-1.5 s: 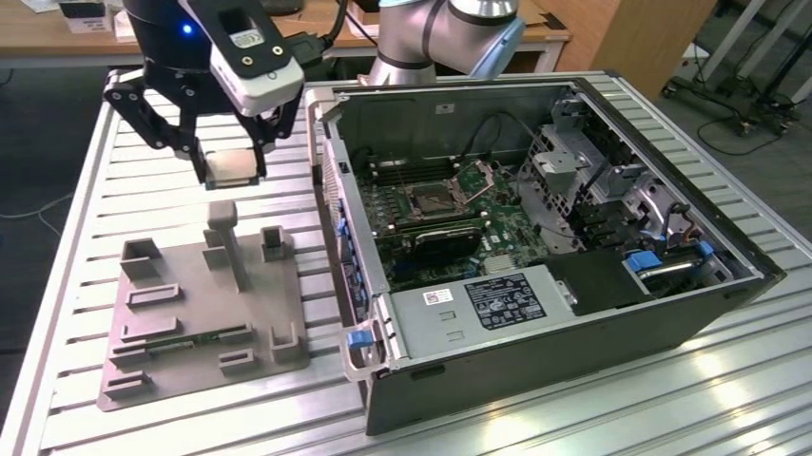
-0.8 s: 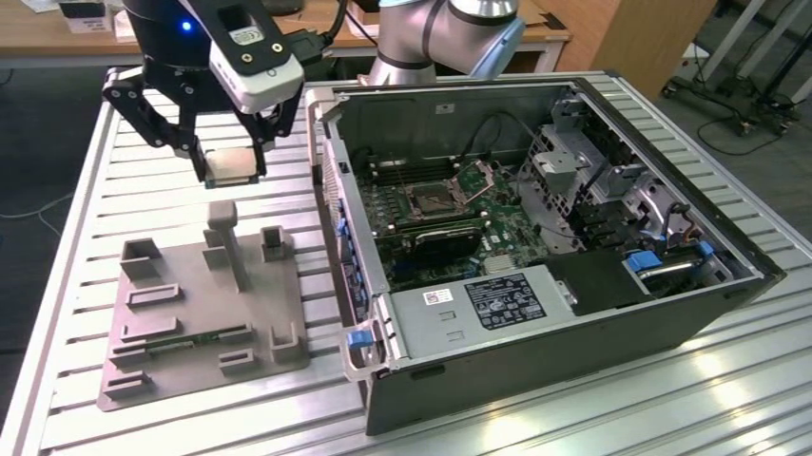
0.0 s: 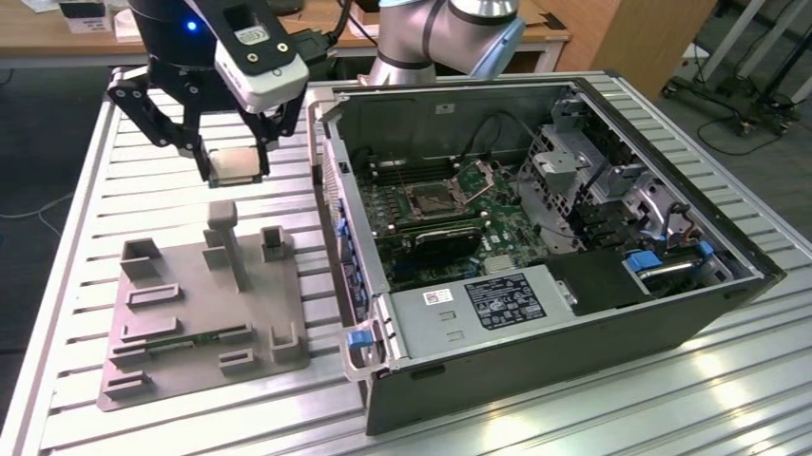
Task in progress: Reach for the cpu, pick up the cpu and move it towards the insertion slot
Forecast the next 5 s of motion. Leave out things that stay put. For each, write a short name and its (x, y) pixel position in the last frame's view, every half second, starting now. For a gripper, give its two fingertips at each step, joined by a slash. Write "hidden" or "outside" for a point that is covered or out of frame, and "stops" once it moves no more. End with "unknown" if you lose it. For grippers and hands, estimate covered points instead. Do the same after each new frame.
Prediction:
square silver CPU: (235, 163) (243, 163) (251, 162) (252, 161) (257, 159) (269, 158) (273, 158) (276, 158) (279, 158) (282, 157) (288, 157)
black two-finger gripper: (207, 177)/(266, 171) (215, 176)/(274, 170) (223, 175)/(282, 170) (224, 174)/(283, 169) (229, 173)/(288, 167) (241, 171)/(299, 166) (245, 171)/(303, 166) (249, 171)/(307, 166) (252, 170)/(310, 165) (255, 170)/(312, 165) (261, 169)/(318, 164)

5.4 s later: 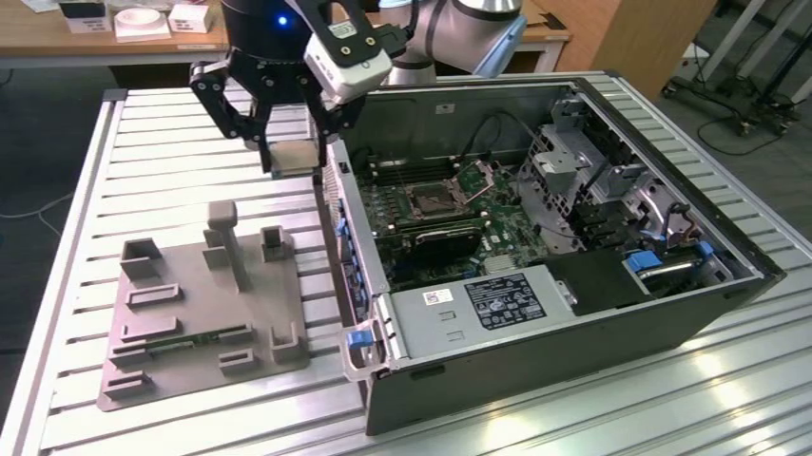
square silver CPU: (294, 156) (302, 155) (310, 155) (318, 154) (325, 153) (331, 152) (339, 151) (346, 151) (353, 150) (361, 149) (368, 148)
black two-finger gripper: (268, 168)/(324, 163) (275, 168)/(331, 163) (283, 167)/(339, 162) (291, 166)/(346, 161) (298, 165)/(353, 160) (304, 165)/(359, 160) (312, 164)/(366, 159) (320, 163)/(374, 158) (328, 163)/(381, 157) (335, 162)/(389, 157) (343, 161)/(396, 156)

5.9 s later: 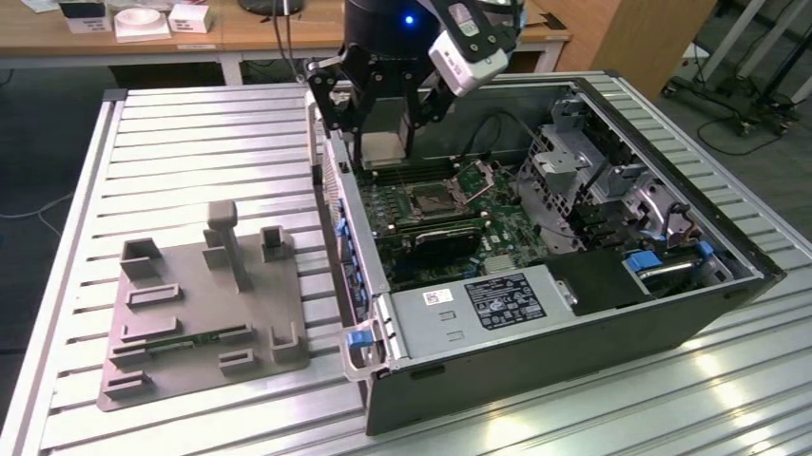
square silver CPU: (382, 147) (387, 146) (392, 146) (399, 145) (407, 145) (413, 144) (417, 144) (422, 144) (426, 143) (430, 143) (434, 143)
black two-finger gripper: (357, 160)/(409, 155) (362, 159)/(414, 154) (368, 159)/(419, 153) (375, 158)/(425, 153) (382, 157)/(432, 152) (389, 157)/(438, 152) (393, 157)/(443, 152) (398, 156)/(447, 151) (402, 156)/(451, 151) (406, 156)/(454, 151) (410, 155)/(458, 150)

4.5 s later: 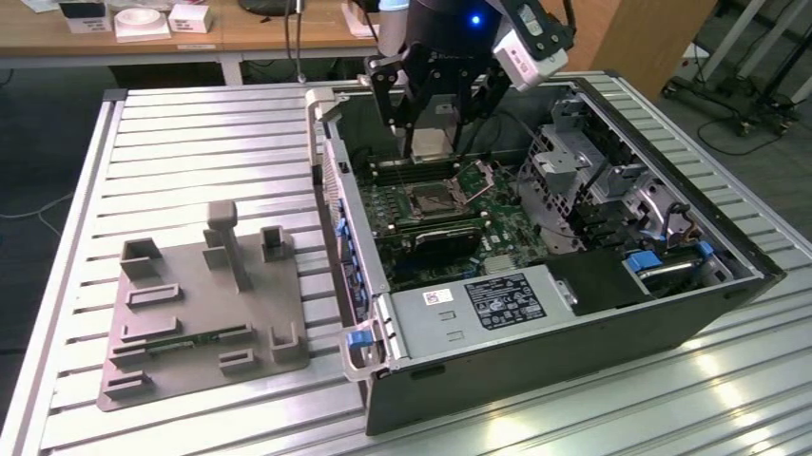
square silver CPU: (430, 143) (434, 143) (436, 142) (436, 142) (437, 140) (442, 140) (450, 138) (458, 137) (464, 136) (470, 135) (476, 134)
black two-finger gripper: (406, 156)/(454, 151) (410, 155)/(458, 150) (414, 155)/(461, 149) (414, 155)/(461, 149) (415, 153)/(461, 148) (419, 152)/(466, 146) (426, 151)/(473, 144) (434, 149)/(481, 143) (440, 148)/(486, 142) (447, 147)/(492, 141) (453, 146)/(498, 140)

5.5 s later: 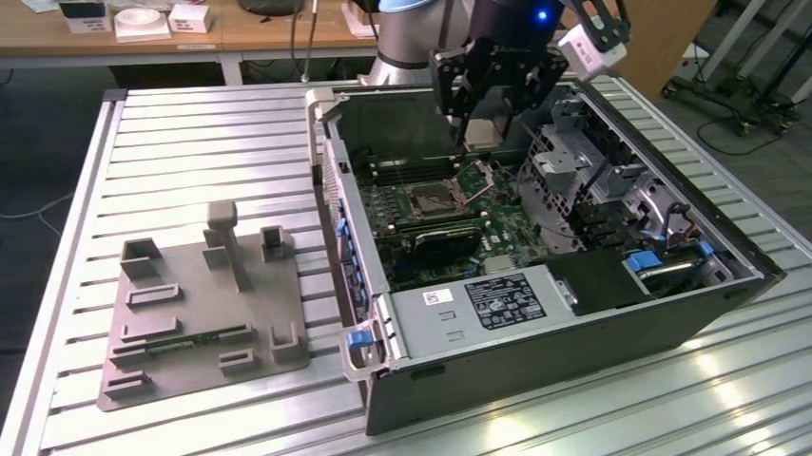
square silver CPU: (482, 133) (492, 132) (502, 132) (510, 131) (518, 131) (525, 130) (525, 130) (526, 130) (528, 130) (534, 130) (538, 130)
black two-finger gripper: (459, 144)/(504, 139) (469, 143)/(513, 138) (479, 142)/(522, 137) (487, 141)/(530, 136) (496, 141)/(538, 135) (504, 141)/(546, 134) (504, 141)/(546, 134) (505, 141)/(547, 134) (506, 141)/(548, 134) (511, 139)/(553, 134) (516, 138)/(557, 133)

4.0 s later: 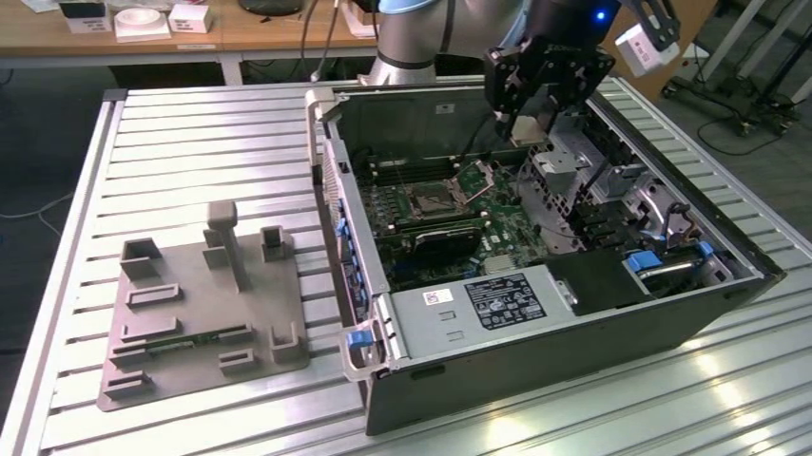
square silver CPU: (528, 130) (534, 130) (538, 130) (542, 128) (546, 125) (547, 124) (548, 122) stops
black two-finger gripper: (506, 141)/(548, 134) (511, 139)/(553, 134) (516, 138)/(557, 133) (520, 137)/(560, 132) (524, 134)/(563, 129) (525, 132)/(565, 127) (526, 131)/(566, 125) stops

